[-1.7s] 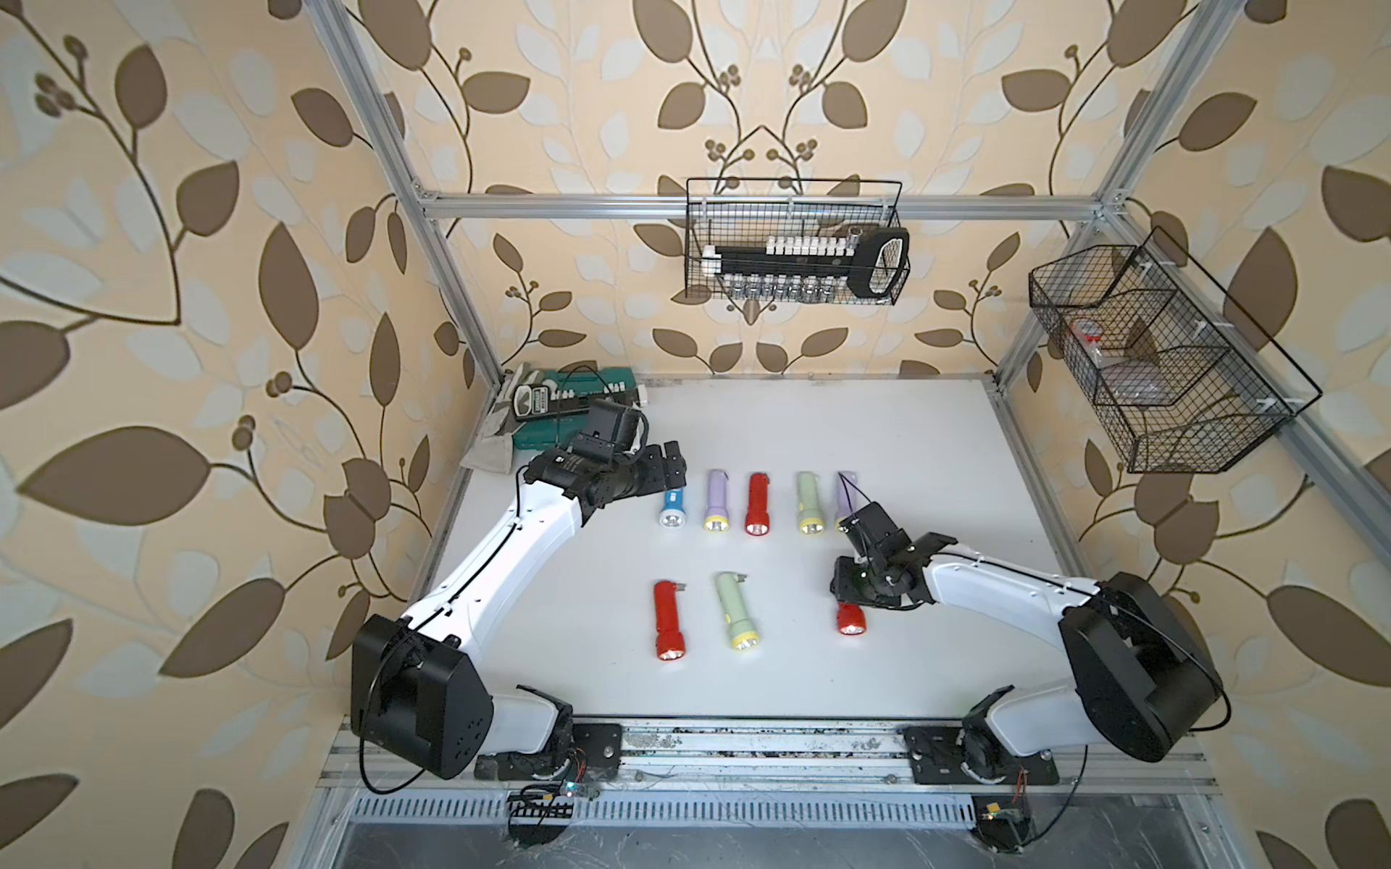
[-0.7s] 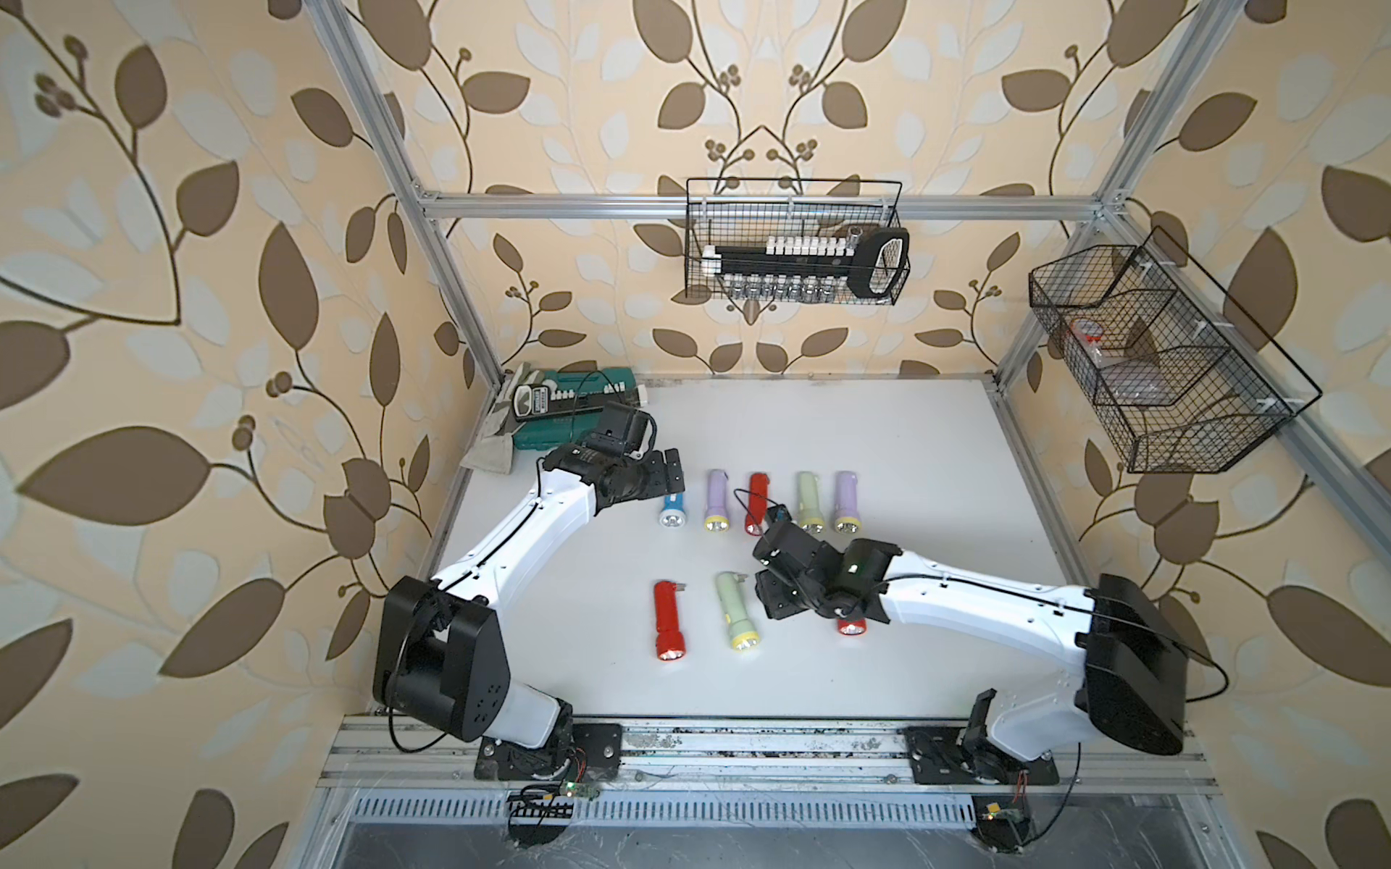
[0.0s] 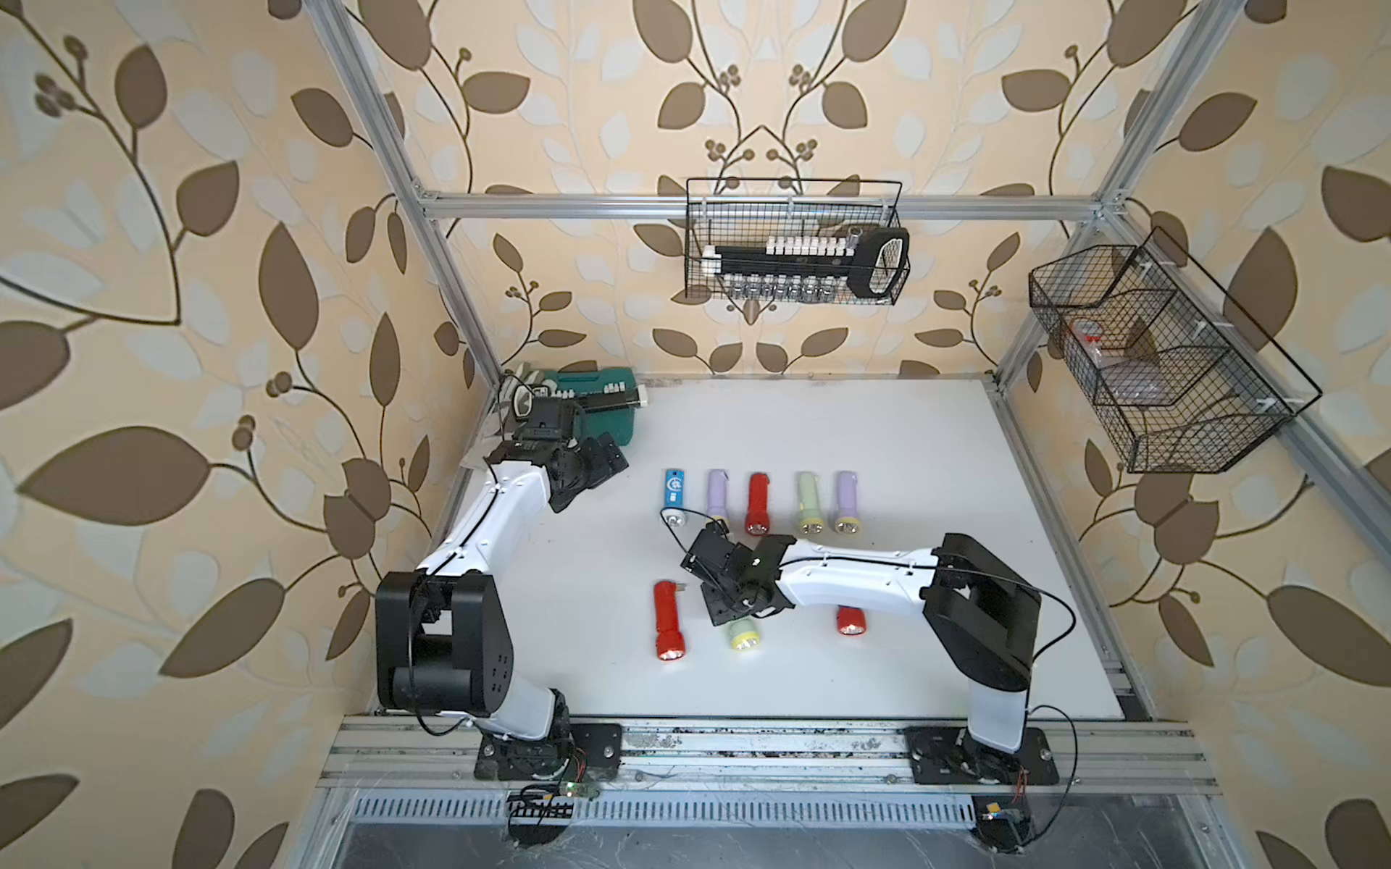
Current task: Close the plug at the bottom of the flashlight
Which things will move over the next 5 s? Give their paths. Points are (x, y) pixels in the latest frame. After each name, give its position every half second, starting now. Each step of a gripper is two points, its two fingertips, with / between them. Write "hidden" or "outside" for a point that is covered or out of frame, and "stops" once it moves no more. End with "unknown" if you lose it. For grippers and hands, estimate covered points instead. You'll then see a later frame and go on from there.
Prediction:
pale green flashlight: (737, 613) (756, 590) (774, 568) (793, 545) (811, 531) (810, 527) (803, 526) (806, 526) stops
robot's left gripper: (577, 490)/(621, 461) (580, 496)/(620, 461) (592, 492)/(629, 457) (655, 497)/(689, 466) (698, 519)/(720, 483) (736, 516)/(746, 481) (746, 526)/(755, 492) (758, 526)/(764, 501) (763, 528)/(770, 504) (768, 526)/(774, 507) (773, 521)/(777, 508)
robot's right gripper: (714, 605)/(744, 595) (723, 604)/(741, 597) (722, 590)/(738, 583) (773, 535)/(788, 527) (784, 535)/(796, 521) (764, 540)/(775, 523) (767, 529)/(778, 513) (771, 526)/(783, 511) (772, 527)/(783, 512) (777, 529)/(789, 514) (783, 525)/(796, 510)

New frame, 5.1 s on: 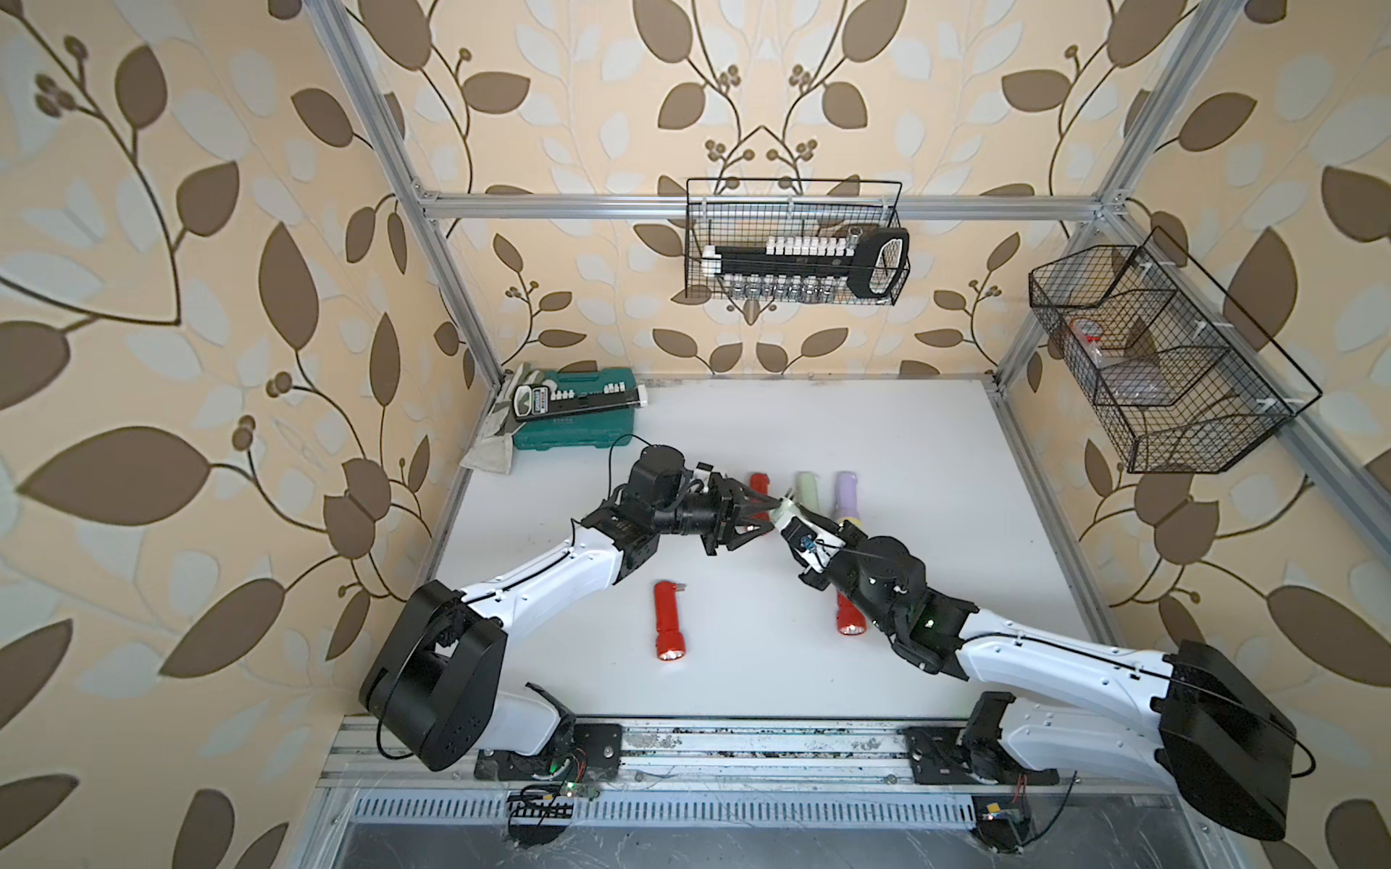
pale green flashlight: (815, 524) (815, 525) (815, 527) (817, 527) (819, 526) (815, 536) (805, 566) (795, 596) (790, 600) stops
robot's left gripper: (773, 524)/(779, 504) (773, 529)/(783, 492) (777, 525)/(783, 500) (777, 522)/(782, 506) (779, 515)/(781, 509) (732, 487)/(740, 475) (654, 485)/(693, 471) (617, 497)/(671, 486) (617, 496)/(670, 485) (616, 496)/(670, 485) (623, 512)/(676, 500)
robot's right gripper: (783, 525)/(795, 510) (782, 527)/(795, 512) (781, 528)/(794, 513) (785, 529)/(797, 514) (791, 524)/(804, 509) (789, 521)/(803, 508) (781, 543)/(797, 535) (780, 589)/(797, 587) (778, 589)/(795, 589) (776, 592)/(801, 592) (786, 522)/(818, 521)

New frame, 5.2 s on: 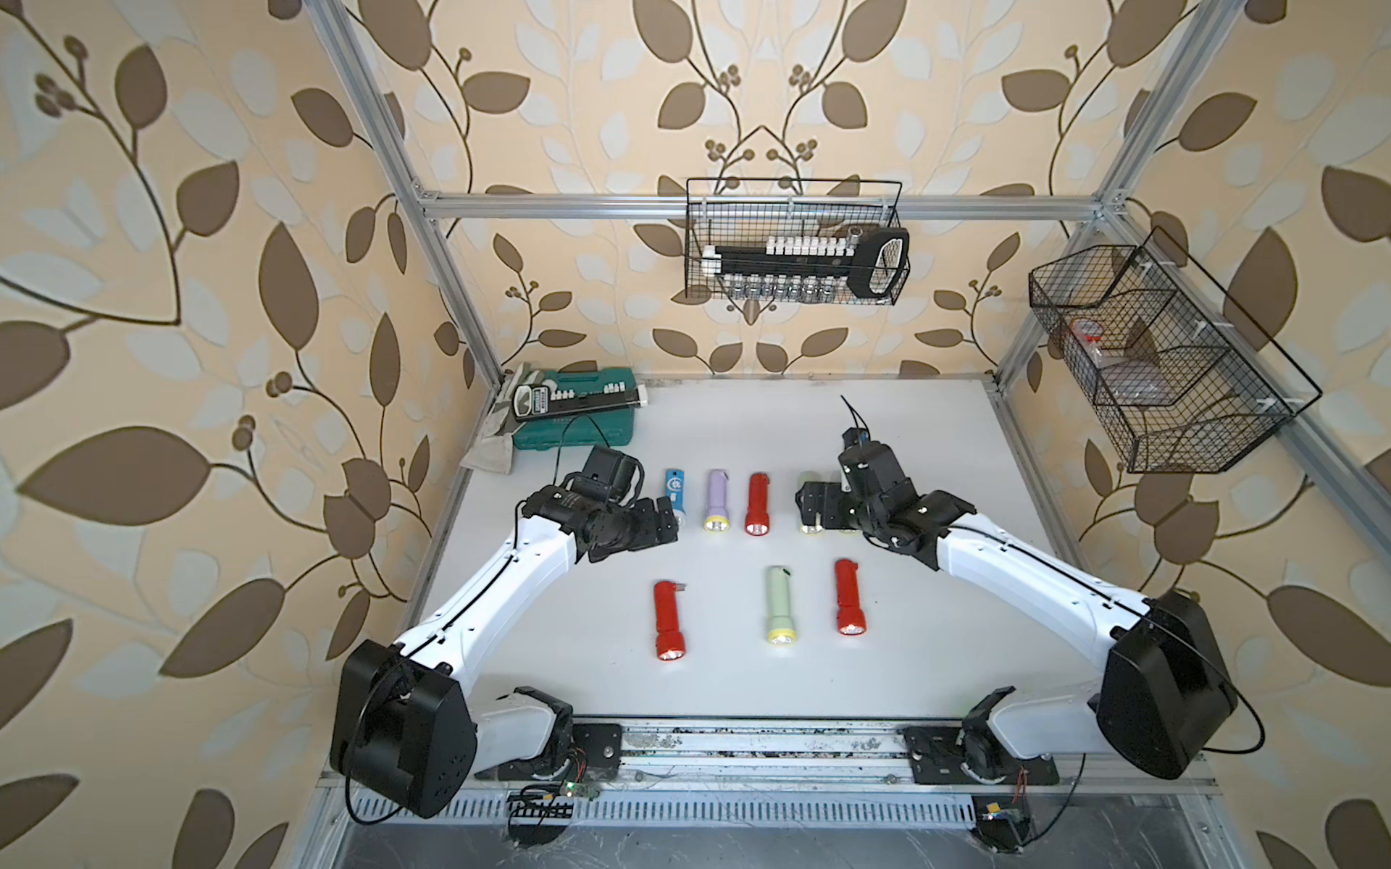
red flashlight: (667, 619) (667, 619) (667, 619) (664, 621) (669, 587) (703, 524) (729, 539) (738, 559) (742, 571) stops
robot's left gripper: (623, 541)/(676, 527) (632, 604)/(686, 596) (643, 608)/(682, 606) (652, 609)/(674, 609) (654, 586)/(675, 586) (694, 503)/(715, 503) (731, 514)/(749, 520) (745, 537)/(757, 552) (754, 550)/(762, 571) stops
robot's right gripper: (800, 498)/(853, 500) (834, 488)/(882, 491) (824, 496)/(869, 501) (825, 496)/(870, 500) (825, 496)/(870, 500) (821, 491)/(865, 495) (804, 486)/(834, 481) (772, 527)/(778, 510) (766, 546)/(763, 528) stops

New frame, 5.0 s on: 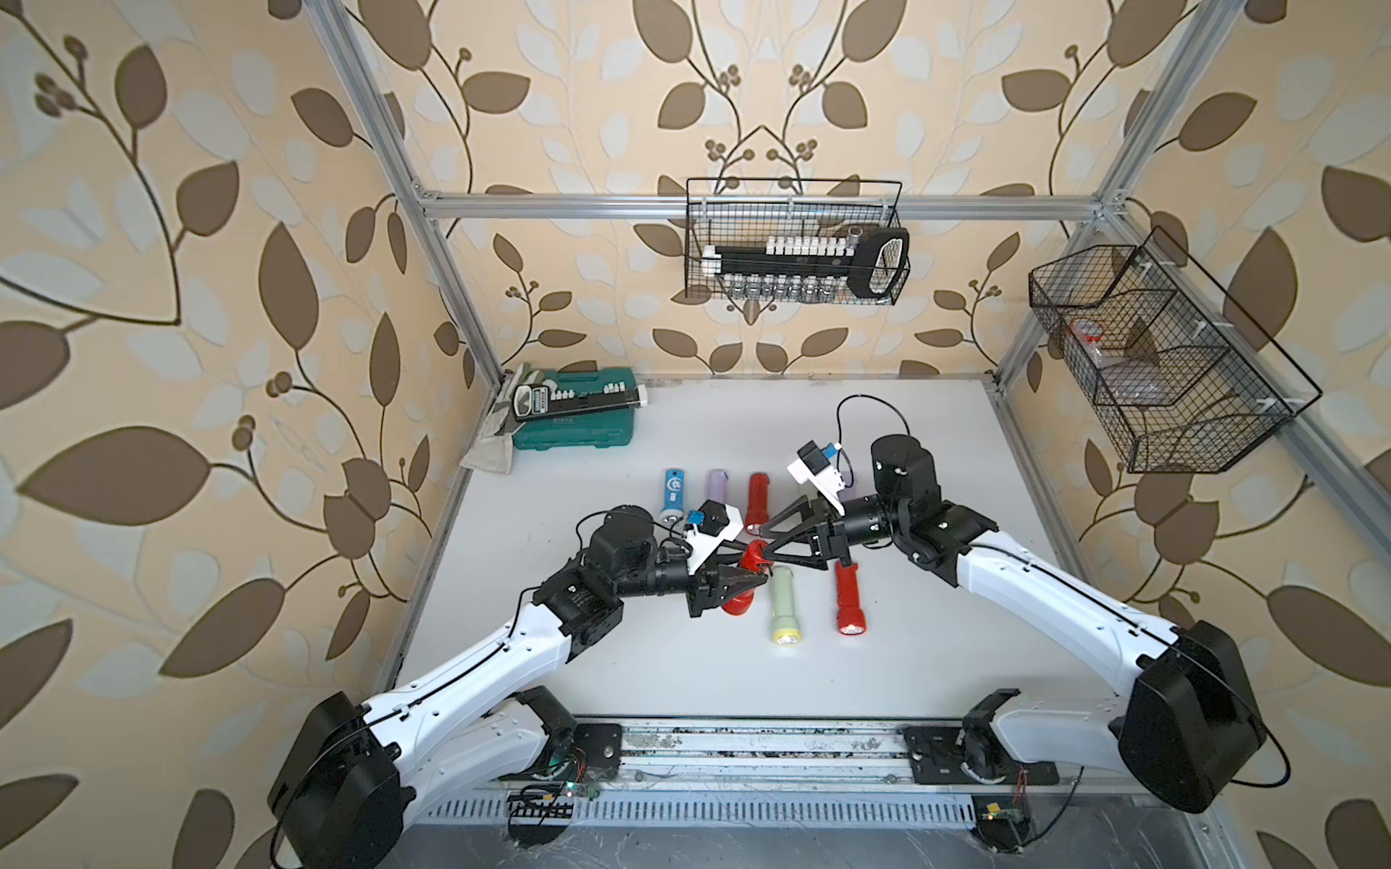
red flashlight: (745, 578) (743, 582) (743, 589) (742, 584) (741, 569) (726, 561) (715, 578) (709, 590) stops
robot's left gripper: (758, 554)/(765, 575) (757, 558)/(764, 578) (756, 562)/(763, 581) (755, 562)/(763, 581) (747, 544)/(760, 556) (724, 546)/(743, 549) (710, 566)/(730, 566) (704, 578)/(724, 579) (684, 578)/(735, 581) (676, 491)/(732, 501) (606, 487)/(659, 495)
robot's right gripper: (765, 551)/(761, 534) (760, 554)/(757, 544) (755, 545)/(754, 542) (755, 544)/(755, 542) (777, 504)/(780, 502) (808, 508)/(827, 501) (840, 506)/(893, 503) (855, 503)/(911, 503) (868, 495)/(924, 499) (913, 489)/(971, 498) (906, 491)/(962, 496)

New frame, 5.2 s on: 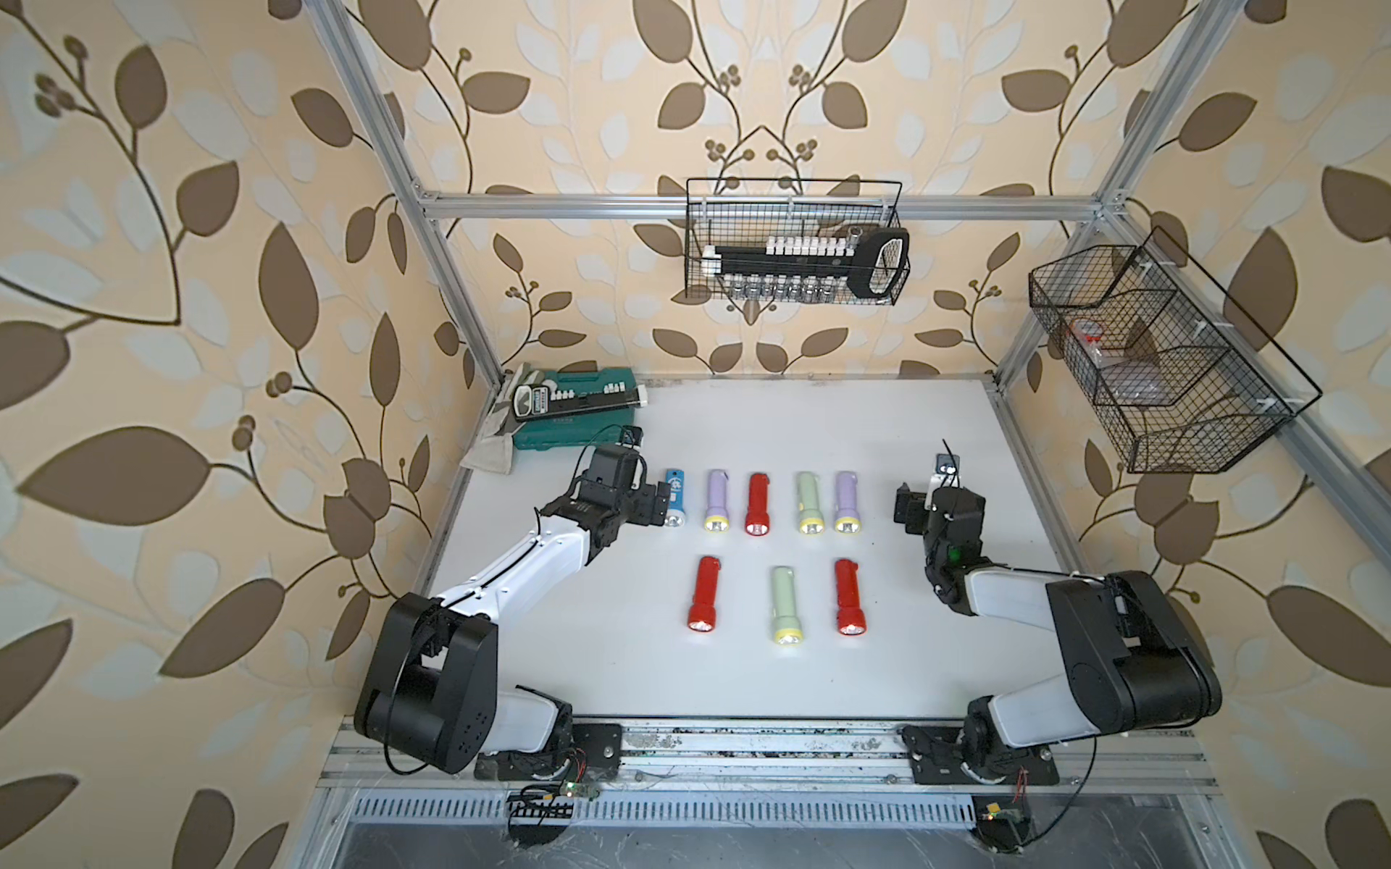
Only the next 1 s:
robot's left gripper: (608, 484)/(660, 494) (592, 502)/(644, 510) (560, 516)/(610, 513)

